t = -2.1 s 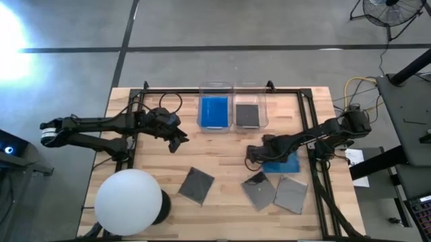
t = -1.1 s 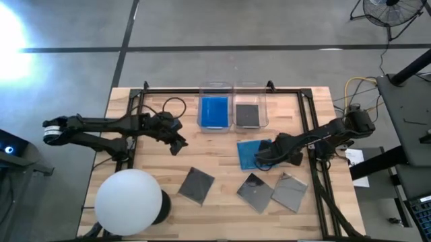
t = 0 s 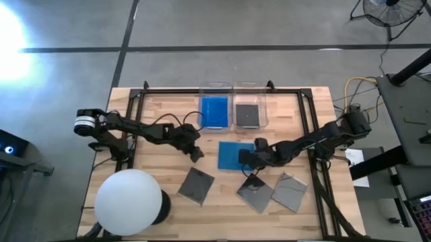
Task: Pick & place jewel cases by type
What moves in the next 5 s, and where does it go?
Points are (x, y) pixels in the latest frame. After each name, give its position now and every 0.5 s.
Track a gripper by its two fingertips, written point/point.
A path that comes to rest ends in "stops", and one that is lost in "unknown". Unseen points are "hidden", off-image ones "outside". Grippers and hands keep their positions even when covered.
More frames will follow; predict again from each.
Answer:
blue jewel case: (236, 156) (236, 156) (231, 157) (227, 158) (227, 157) (226, 148) (218, 105) (214, 105) (215, 108) stops
robot's left gripper: (202, 153)/(205, 155) (212, 151)/(214, 154) (219, 161)/(221, 163) (209, 167)/(211, 170) (211, 166)/(213, 169) (202, 155)/(204, 158) (193, 136)/(195, 140) (191, 132)/(193, 136) (188, 121)/(191, 124) (188, 120)/(192, 123) (191, 135)/(193, 139)
robot's right gripper: (242, 157)/(250, 158) (252, 159)/(260, 160) (246, 162)/(253, 164) (237, 161)/(243, 161) (228, 165)/(234, 165) (232, 162)/(233, 162) (229, 112)/(229, 112) (226, 106)/(227, 106) (229, 112)/(229, 111) (228, 92)/(231, 82) (242, 88)/(252, 81)

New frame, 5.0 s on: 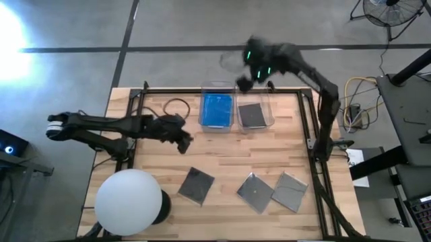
black jewel case: (196, 186) (196, 186) (196, 186) (196, 186) (196, 182) (199, 166) (204, 161) (204, 162) (203, 165) (203, 168) (205, 172)
robot's left gripper: (191, 135)/(193, 139) (183, 169)/(183, 172) (177, 171)/(177, 174) (173, 168)/(173, 172) (174, 163)/(174, 167) (174, 162)/(175, 166) (182, 158)/(184, 160) (182, 164)/(184, 166) (184, 162)/(187, 163) (187, 161)/(191, 161) (195, 168)/(197, 168)
robot's right gripper: (242, 88)/(252, 81) (214, 168)/(221, 163) (202, 198)/(205, 191) (189, 210)/(185, 200) (192, 214)/(186, 206) (187, 173)/(188, 165) (219, 169)/(224, 162) (217, 161)/(224, 160) (209, 165)/(216, 163) (211, 176)/(218, 174) (214, 185)/(220, 182)

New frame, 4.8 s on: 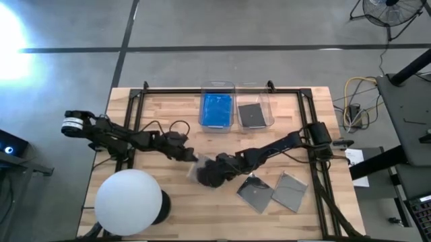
black jewel case: (205, 171) (205, 172) (205, 173) (228, 134) (244, 106) (251, 105) (253, 106) (251, 110) stops
robot's left gripper: (196, 161)/(199, 161) (196, 169)/(198, 169) (197, 166)/(197, 166) (218, 126)/(218, 126) (239, 95)/(239, 95) (240, 104)/(240, 104) (243, 75)/(245, 78) (250, 99)/(251, 101) (235, 166)/(235, 169) (232, 174)/(231, 177) (235, 184)/(235, 186)
robot's right gripper: (214, 185)/(220, 182) (212, 184)/(219, 181) (221, 193)/(228, 190) (250, 189)/(258, 187) (254, 186)/(262, 183) (254, 186)/(262, 184) (254, 186)/(262, 185) (255, 187)/(263, 186) (259, 215)/(267, 215) (257, 218)/(265, 216) (259, 212)/(268, 211)

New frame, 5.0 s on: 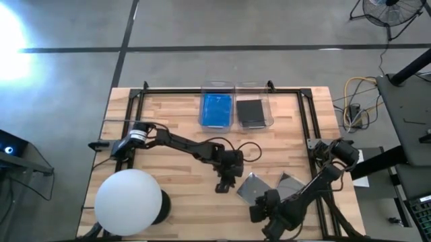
black jewel case: (255, 193) (254, 190) (253, 188) (251, 186) (249, 192) (243, 193) (239, 187) (236, 181) (235, 180) (230, 175) (229, 171)
robot's left gripper: (235, 184)/(235, 186) (229, 193)/(228, 195) (237, 191)/(236, 194) (242, 168)/(242, 171) (237, 178)/(236, 181) (227, 188)/(226, 190) (227, 181)/(226, 183) (218, 181)/(218, 183) (216, 181)/(216, 184) (213, 186)/(213, 189) (214, 176)/(214, 179)
robot's right gripper: (259, 212)/(268, 211) (251, 203)/(260, 202) (249, 205)/(257, 204) (252, 213)/(260, 211) (252, 209)/(260, 208) (247, 200)/(255, 199) (245, 194)/(253, 194) (245, 188)/(252, 188) (241, 192)/(249, 193) (235, 188)/(243, 188) (234, 190)/(242, 189)

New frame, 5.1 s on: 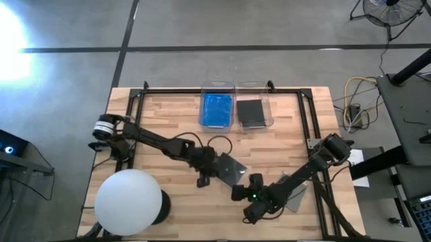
black jewel case: (229, 170) (229, 170) (226, 175) (224, 179) (223, 179) (222, 178) (223, 180) (224, 182) (236, 158) (250, 128) (255, 109)
robot's left gripper: (215, 172)/(215, 175) (215, 159)/(216, 161) (210, 167)/(211, 170) (211, 170)/(211, 172) (207, 174)/(208, 177) (208, 177)/(209, 179) (213, 179)/(214, 181) (213, 176)/(214, 178) (206, 168)/(206, 171) (199, 150)/(200, 153) (189, 139)/(190, 141)
robot's right gripper: (235, 189)/(242, 189) (234, 187)/(241, 188) (235, 182)/(242, 183) (229, 184)/(236, 184) (227, 184)/(233, 182) (222, 176)/(229, 174) (220, 178)/(226, 177) (224, 184)/(226, 184) (235, 180)/(236, 180) (248, 127)/(249, 127) (255, 107)/(255, 108)

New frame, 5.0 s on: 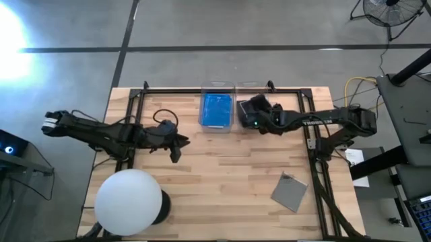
grey jewel case: (290, 192) (290, 192) (290, 192) (290, 192) (290, 192) (290, 192) (290, 192) (280, 188) (247, 172) (240, 169) (237, 167)
robot's left gripper: (189, 139)/(190, 141) (189, 137)/(190, 140) (190, 135)/(191, 138) (191, 135)/(192, 137) (194, 141)/(195, 143) (197, 147)/(199, 149) (198, 147)/(199, 149) (206, 154)/(207, 155) (229, 162)/(230, 165) (221, 155)/(222, 158) (222, 160)/(223, 162)
robot's right gripper: (255, 107)/(255, 108) (255, 103)/(256, 106) (249, 109)/(255, 115) (261, 154)/(271, 154) (292, 204)/(302, 201) (310, 215)/(317, 207) (305, 211)/(310, 203) (294, 202)/(298, 194) (272, 196)/(276, 189) (250, 193)/(257, 190) (242, 176)/(253, 179)

